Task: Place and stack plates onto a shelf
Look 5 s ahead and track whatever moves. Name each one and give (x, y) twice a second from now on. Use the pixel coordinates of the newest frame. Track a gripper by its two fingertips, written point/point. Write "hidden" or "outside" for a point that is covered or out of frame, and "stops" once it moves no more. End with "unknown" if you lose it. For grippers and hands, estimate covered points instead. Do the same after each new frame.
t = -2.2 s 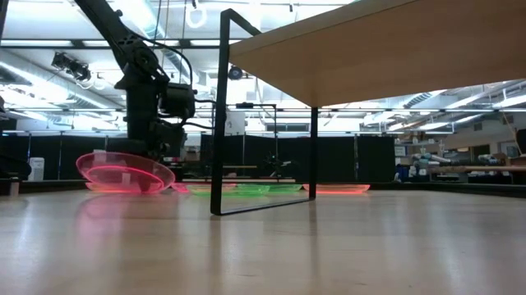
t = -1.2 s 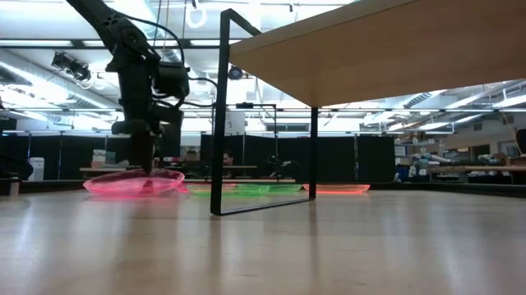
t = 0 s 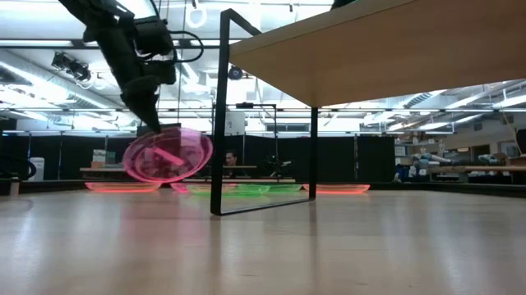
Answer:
pink translucent plate: (168, 155) (201, 130) (233, 104) (242, 98) (243, 96) (244, 95) (244, 94) (248, 94) (260, 94) hidden hidden
robot's left gripper: (160, 131)/(160, 131) (192, 110)/(192, 110) (208, 95)/(208, 95) (214, 88)/(214, 88) stops
robot's right gripper: (309, 41)/(313, 50) (289, 75)/(297, 84) (270, 69)/(278, 79) (268, 72)/(276, 81) (271, 75)/(274, 79) (273, 78)/(273, 78) (272, 77)/(272, 77) (276, 82)/(277, 83) (285, 88)/(285, 89) (301, 57)/(301, 57) (343, 4)/(343, 5)

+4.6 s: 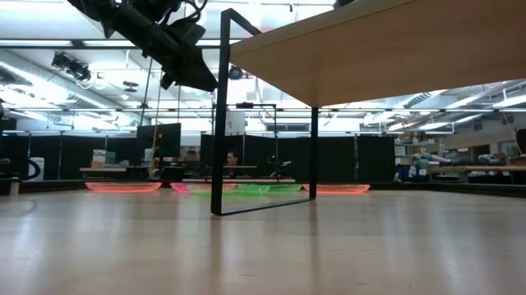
pink translucent plate: hidden hidden hidden hidden (344, 16) hidden (355, 20) stops
robot's left gripper: (213, 89)/(217, 85) (213, 89)/(217, 85) (213, 89)/(217, 85) (213, 89)/(217, 85) (213, 89)/(216, 85) (213, 89)/(216, 85) (213, 89)/(216, 85) (213, 89)/(216, 85) (213, 89)/(216, 85) (213, 90)/(215, 86) (214, 110)/(213, 108)
robot's right gripper: (308, 46)/(308, 46) outside outside (384, 32)/(384, 33) (385, 38)/(385, 40) (385, 37)/(385, 40) (385, 33)/(385, 44) (384, 29)/(385, 50) (377, 36)/(378, 58) stops

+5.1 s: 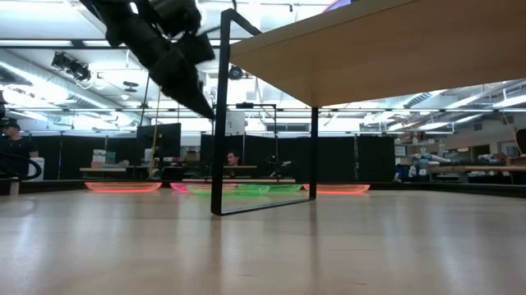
green translucent plate: (228, 189) (228, 189) (228, 189) (228, 189) (228, 189) (229, 189) (229, 189) (227, 189) (228, 175) (233, 137) (239, 93)
robot's left gripper: (215, 119)/(213, 117) (210, 162)/(208, 162) (209, 168)/(206, 168) (209, 168)/(205, 170) (210, 168)/(206, 169) (218, 186)/(214, 189) (220, 189)/(217, 192) (219, 190)/(219, 191) (221, 168)/(221, 168) (228, 105)/(228, 105) (231, 70)/(231, 70)
robot's right gripper: (377, 36)/(378, 58) (377, 36)/(378, 58) (377, 36)/(378, 58) (377, 36)/(378, 58) (377, 36)/(378, 58) (375, 35)/(376, 58) (373, 34)/(374, 56) (372, 33)/(374, 56) (371, 33)/(373, 55) (364, 41)/(367, 61) (335, 64)/(344, 79)

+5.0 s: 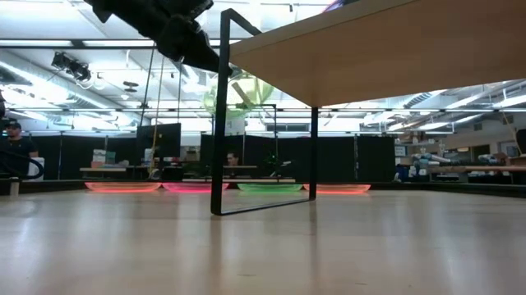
green translucent plate: (239, 93) (240, 84) (242, 78) (242, 76) (243, 70) (245, 67) (248, 67) (257, 70) hidden hidden hidden
robot's left gripper: (231, 70)/(231, 70) (230, 67)/(230, 68) (230, 67)/(230, 68) (230, 67)/(230, 67) (230, 67)/(230, 68) (231, 65)/(229, 69) (235, 57)/(232, 63) stops
robot's right gripper: (335, 64)/(344, 79) (302, 52)/(309, 67) (281, 57)/(288, 73) (276, 57)/(282, 71) (278, 61)/(280, 67) (279, 64)/(280, 65) (280, 67)/(280, 68) (289, 79)/(290, 80) (302, 60)/(302, 60) (353, 4)/(353, 5) outside

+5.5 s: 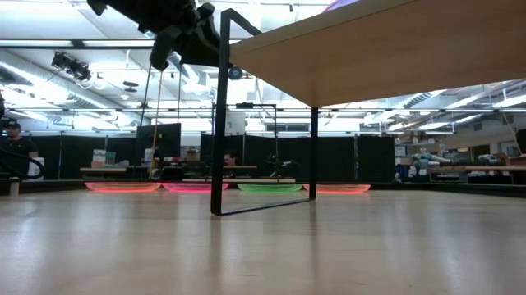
robot's left gripper: (235, 57)/(232, 63) (235, 58)/(231, 64) (235, 58)/(231, 64) (235, 58)/(231, 64) (235, 58)/(231, 64) (235, 58)/(231, 64) (235, 58)/(231, 64) (233, 60)/(230, 66) (222, 72)/(222, 77) stops
robot's right gripper: outside outside outside outside outside outside outside outside outside (447, 22)/(451, 37) (400, 70)/(409, 77)

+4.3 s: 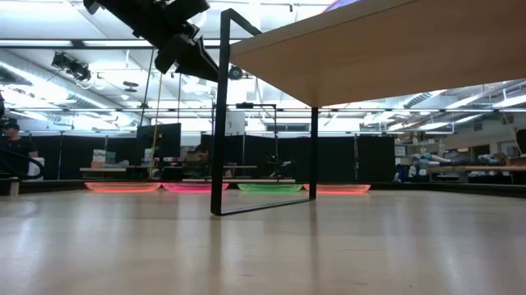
robot's right gripper: outside/(515, 8) (404, 55)/(411, 63) (399, 83)/(408, 88) (385, 113)/(397, 117) (372, 138)/(383, 144) (376, 153)/(388, 160) (366, 170)/(377, 178) (360, 178)/(371, 186) stops

